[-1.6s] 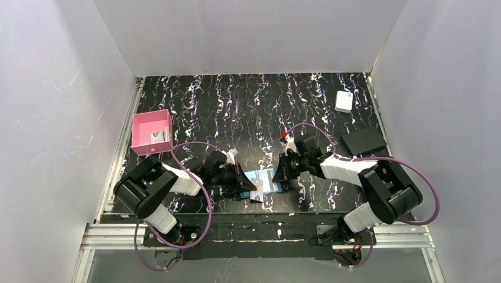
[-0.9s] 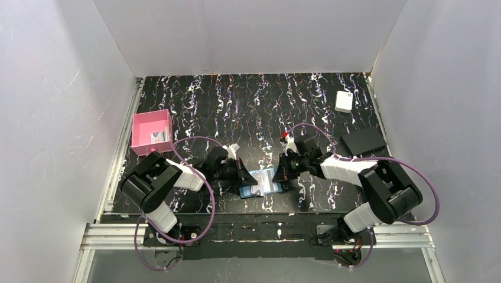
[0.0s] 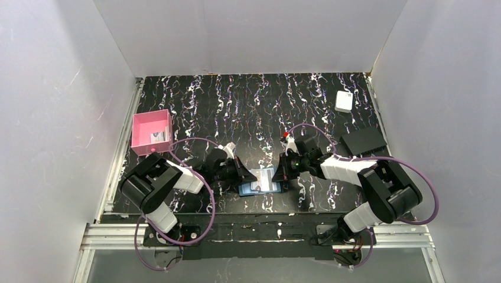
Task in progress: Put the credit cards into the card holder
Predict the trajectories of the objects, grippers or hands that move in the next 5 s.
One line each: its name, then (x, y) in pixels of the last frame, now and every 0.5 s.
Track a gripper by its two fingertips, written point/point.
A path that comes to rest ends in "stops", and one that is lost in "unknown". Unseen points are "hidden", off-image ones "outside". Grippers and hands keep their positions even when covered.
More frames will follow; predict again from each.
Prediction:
robot's left gripper: (255, 179)/(255, 179) (257, 179)/(257, 178) (249, 178)/(262, 174) (244, 180)/(261, 177) (255, 183)/(267, 181) (256, 179)/(272, 180) (258, 179)/(275, 183) (255, 175)/(272, 177) (260, 174)/(277, 178) (256, 171)/(274, 174) (181, 129)/(201, 123)
robot's right gripper: (273, 180)/(273, 180) (272, 180)/(273, 180) (273, 182)/(274, 182) (273, 182)/(273, 182) (272, 182)/(272, 182) (272, 182)/(272, 182) (272, 182)/(272, 182) (272, 182)/(272, 182) (272, 182)/(272, 182) (278, 179)/(279, 178) (278, 170)/(284, 168)

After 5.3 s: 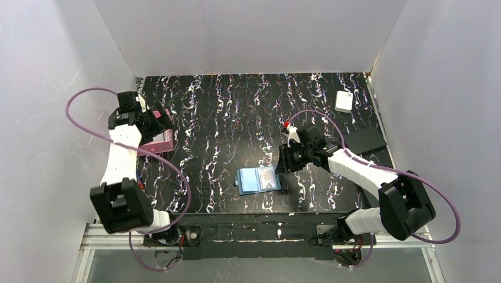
silver credit card with stripe: (159, 137) (159, 137) (159, 137) (160, 137) (161, 137) (164, 136) (164, 136) (165, 138) (166, 139) (167, 139) (177, 127)
robot's left gripper: (153, 138)/(173, 127) (156, 136)/(172, 126) (162, 134)/(175, 124) (168, 134)/(179, 125) (170, 130)/(177, 124) (172, 128)/(175, 126) (172, 128)/(174, 127) (173, 130)/(175, 130) (173, 131)/(174, 131) (172, 132)/(172, 132) (162, 118)/(162, 118)

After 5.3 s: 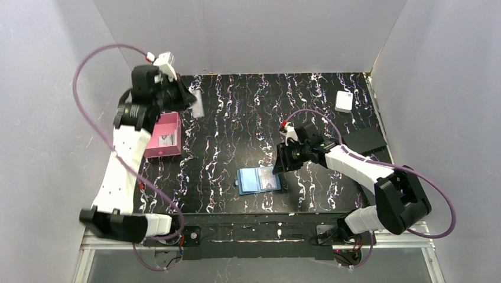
silver credit card with stripe: (197, 104) (223, 121) (248, 138) (266, 163) (268, 177) (266, 179) (264, 179) stops
robot's left gripper: (195, 97)/(195, 97) (251, 136)/(251, 136) (255, 136)/(255, 136) (242, 161)/(251, 158) (247, 177)/(248, 177) (247, 182)/(248, 182) (247, 185)/(247, 185) (247, 185)/(247, 185) (247, 185)/(247, 185) (247, 185)/(247, 185) (241, 183)/(241, 183)
robot's right gripper: (272, 172)/(279, 171) (260, 140)/(263, 140) (263, 141)/(263, 141) (274, 152)/(274, 152) (272, 175)/(272, 175) (271, 178)/(271, 178) (269, 176)/(269, 176) (265, 175)/(265, 175) (264, 175)/(264, 175) stops

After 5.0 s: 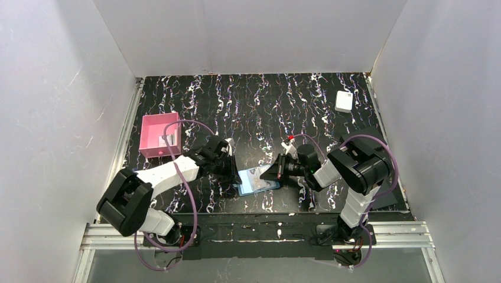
silver credit card with stripe: (261, 177) (261, 177) (259, 177) (257, 178) (256, 178) (255, 178) (251, 179) stops

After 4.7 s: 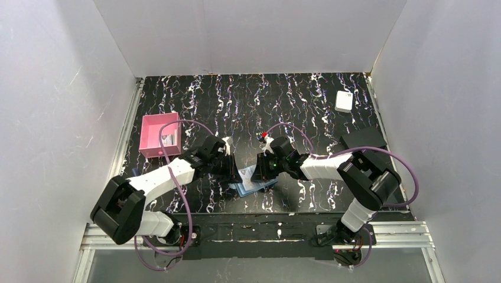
silver credit card with stripe: (250, 180) (251, 180) (251, 181) (252, 180) (253, 180) (256, 179) (262, 176) stops
robot's left gripper: (240, 181)/(242, 181) (239, 179)/(249, 176) (241, 182)/(253, 178) (237, 181)/(250, 177) (241, 183)/(253, 180) (247, 178)/(259, 175) (264, 173)/(275, 171) (238, 151)/(254, 148) (163, 136)/(184, 129) (165, 131)/(183, 124) (173, 138)/(189, 130)
robot's right gripper: (251, 179)/(254, 179) (251, 179)/(254, 179) (251, 179)/(254, 179) (251, 179)/(254, 179) (251, 179)/(254, 179) (257, 174)/(260, 174) (290, 152)/(298, 153) (287, 159)/(300, 159) (279, 162)/(294, 160) (276, 162)/(291, 161) (273, 164)/(288, 163)

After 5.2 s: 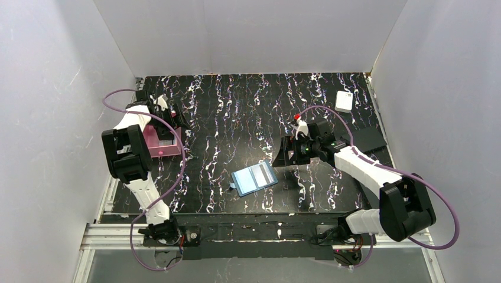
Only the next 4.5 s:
white credit card: (167, 140) (168, 140) (170, 140) (172, 138) (174, 135) (180, 114) (223, 136) (248, 151) (254, 150) (255, 148)
robot's left gripper: (176, 137)/(190, 129) (177, 133)/(187, 128) (179, 131)/(184, 128) (178, 130)/(180, 129) (179, 131)/(179, 131) (164, 111)/(164, 111) (230, 129)/(230, 129) (245, 140)/(245, 140) (245, 149)/(248, 147) (253, 152)/(253, 152)
robot's right gripper: (273, 164)/(288, 163) (273, 164)/(287, 163) (272, 165)/(287, 164) (271, 165)/(285, 164) (270, 166)/(284, 165) (268, 168)/(282, 166) (253, 157)/(262, 156) (255, 151)/(256, 151) (258, 145)/(258, 145) (259, 145)/(260, 147)

